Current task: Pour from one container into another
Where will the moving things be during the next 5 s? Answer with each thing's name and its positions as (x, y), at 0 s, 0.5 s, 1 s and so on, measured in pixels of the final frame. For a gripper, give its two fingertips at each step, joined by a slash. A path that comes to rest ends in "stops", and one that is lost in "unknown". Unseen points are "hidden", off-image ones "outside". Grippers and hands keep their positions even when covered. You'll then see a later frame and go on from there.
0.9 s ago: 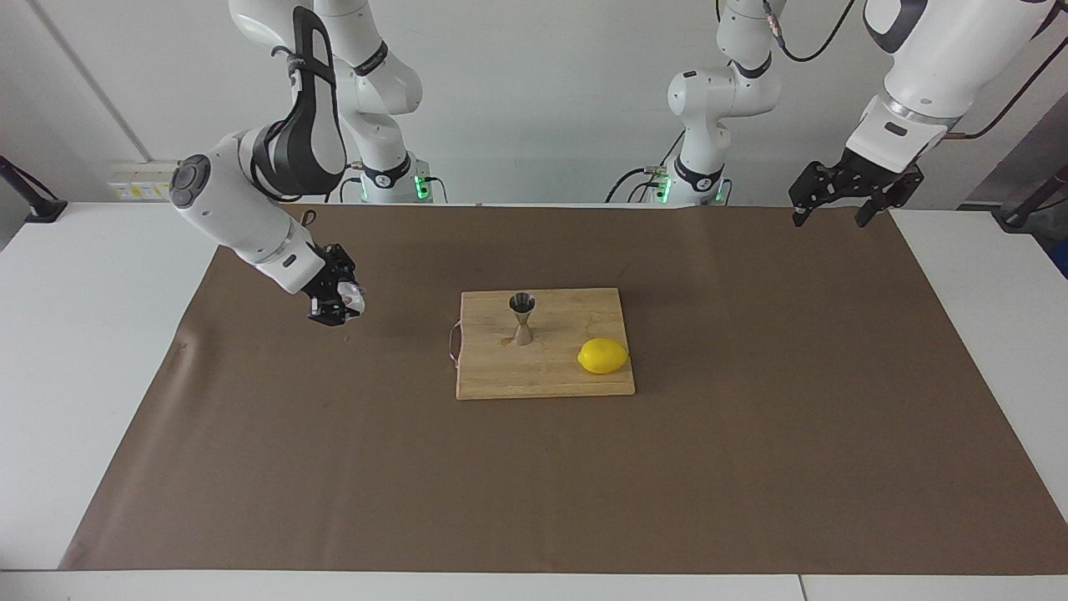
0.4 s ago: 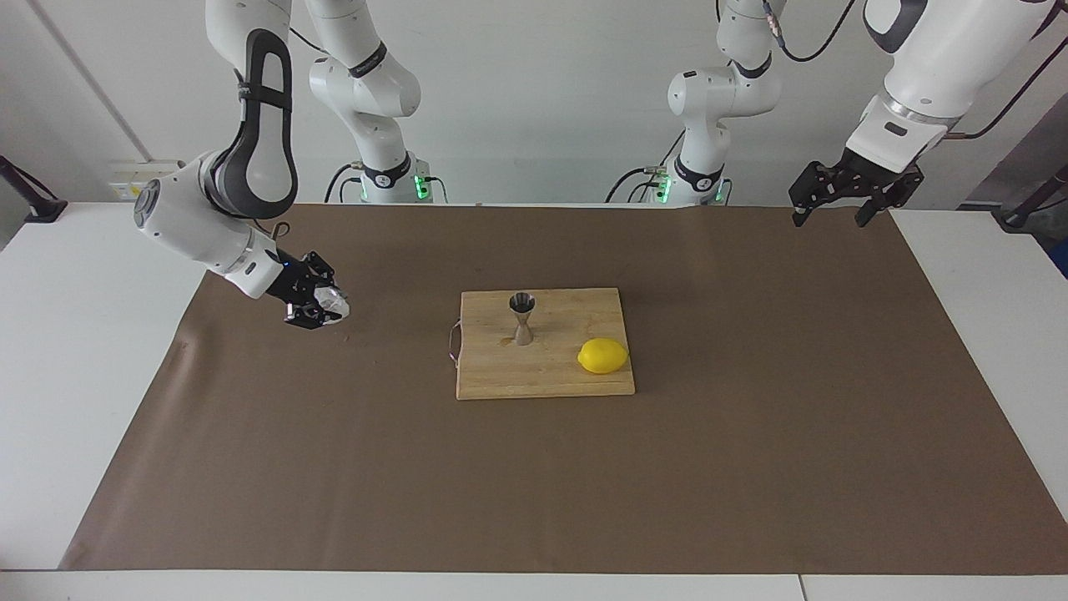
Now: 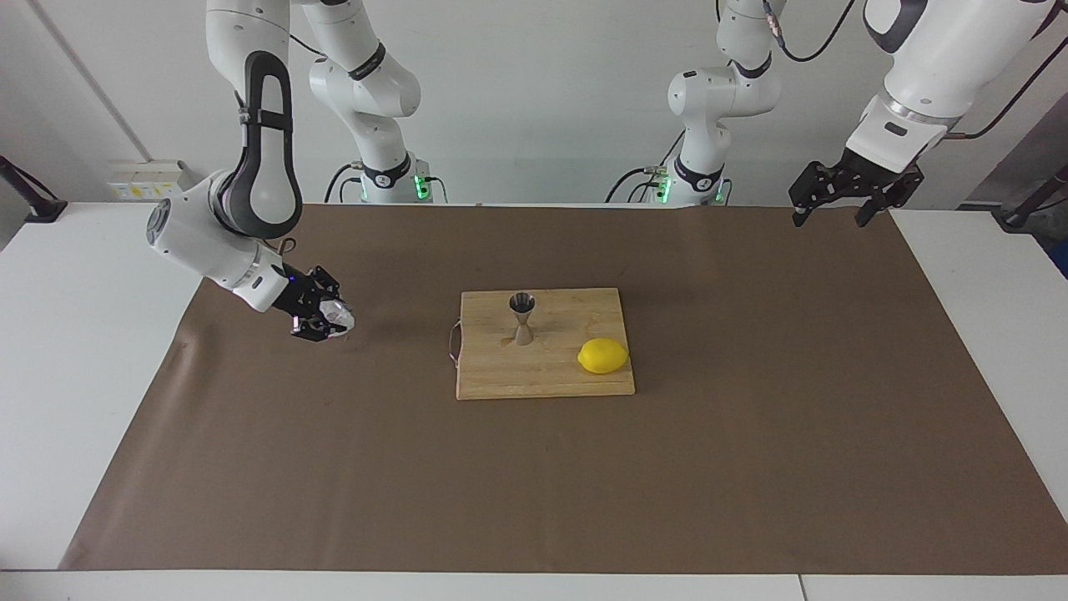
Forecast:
robot's right gripper: (346, 331)/(350, 312) (349, 337)/(352, 318) (341, 344)/(348, 306) (317, 338)/(331, 299) (251, 315)/(287, 277) (252, 300)/(305, 272) (300, 280)/(356, 278) (324, 251)/(376, 261) stops

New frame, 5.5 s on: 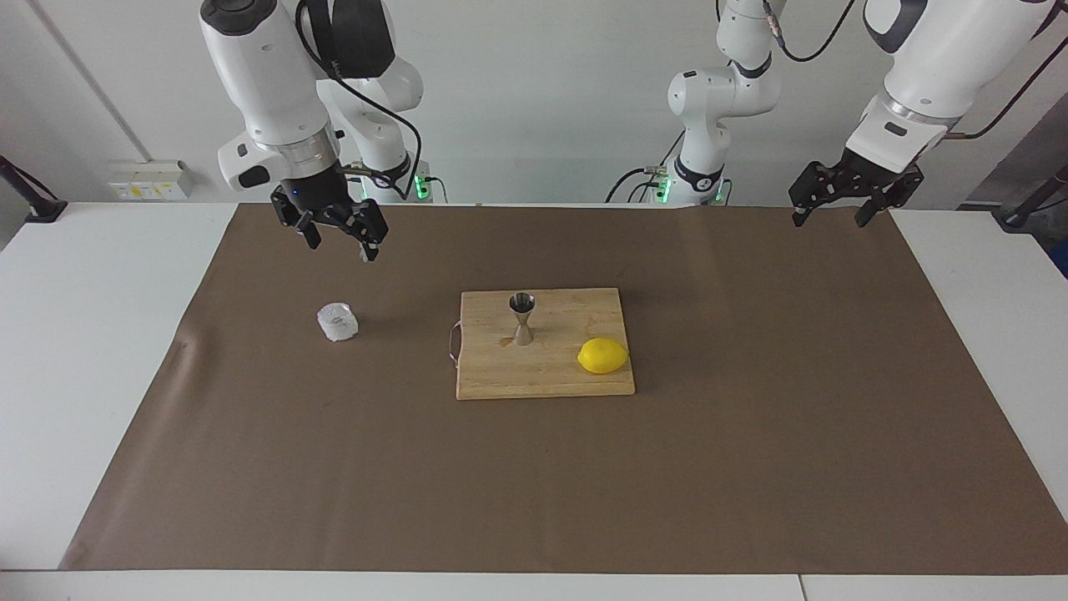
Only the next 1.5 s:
robot's right gripper: (319, 245)/(372, 256) (312, 246)/(365, 257) (286, 237)/(339, 248) (289, 212)/(343, 222)

